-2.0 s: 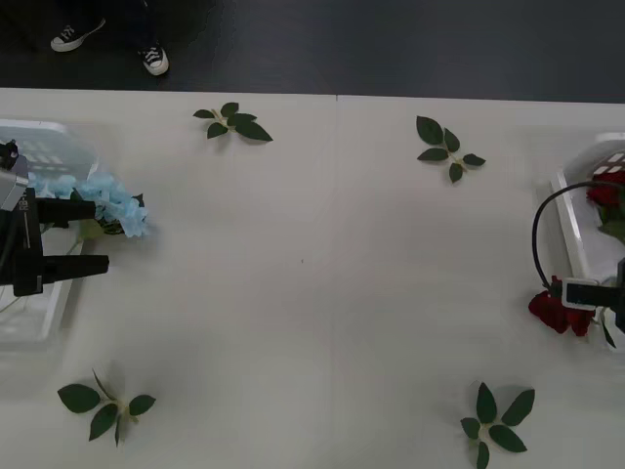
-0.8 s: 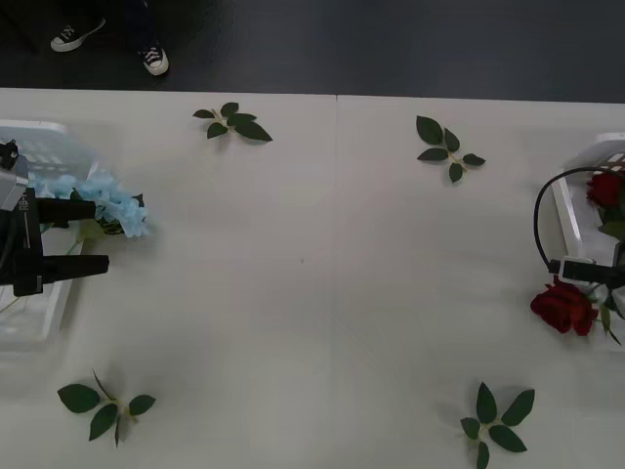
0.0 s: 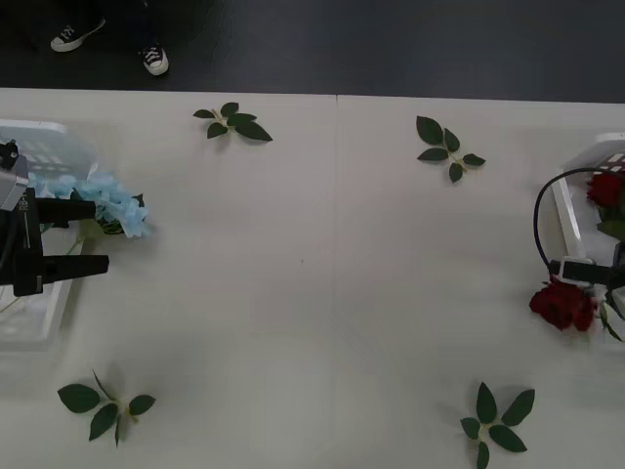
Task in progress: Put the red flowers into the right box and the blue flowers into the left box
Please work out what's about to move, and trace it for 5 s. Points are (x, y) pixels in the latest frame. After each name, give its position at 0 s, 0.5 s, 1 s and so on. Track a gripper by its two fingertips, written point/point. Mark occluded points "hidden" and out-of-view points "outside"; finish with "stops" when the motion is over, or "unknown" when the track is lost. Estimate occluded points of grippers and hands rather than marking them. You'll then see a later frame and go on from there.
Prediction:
red rose: (573, 308) (570, 310) (566, 320) (566, 320) (565, 320) (570, 287) (578, 230) hidden hidden hidden hidden
robot's right gripper: outside outside (619, 320)/(613, 288) (615, 302)/(612, 289) (613, 296)/(613, 295) outside outside outside outside outside outside

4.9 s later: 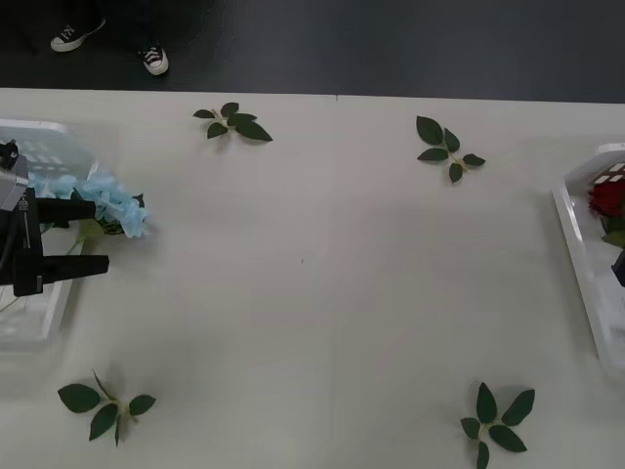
robot's right gripper: outside (622, 245)/outside (620, 244)/outside (600, 250)/outside (524, 312)/(577, 279) (468, 282)/(519, 244) (416, 338)/(459, 290) (483, 326)/(526, 278) (479, 298)/(515, 257) (487, 296)/(509, 246) (500, 308)/(514, 255)

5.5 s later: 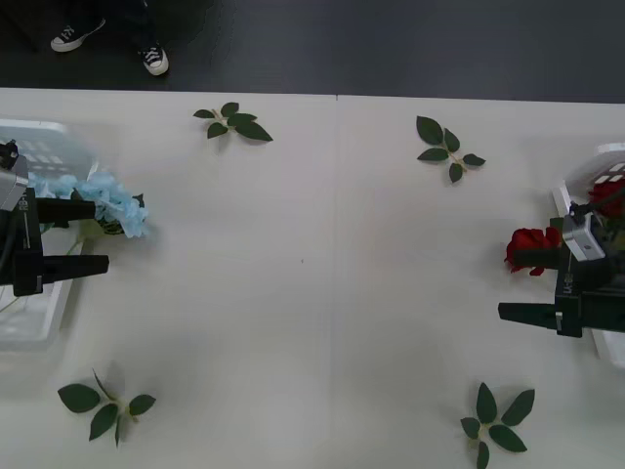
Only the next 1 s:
robot's right gripper: (500, 306)/(512, 259) (495, 299)/(502, 245) (494, 318)/(497, 259)

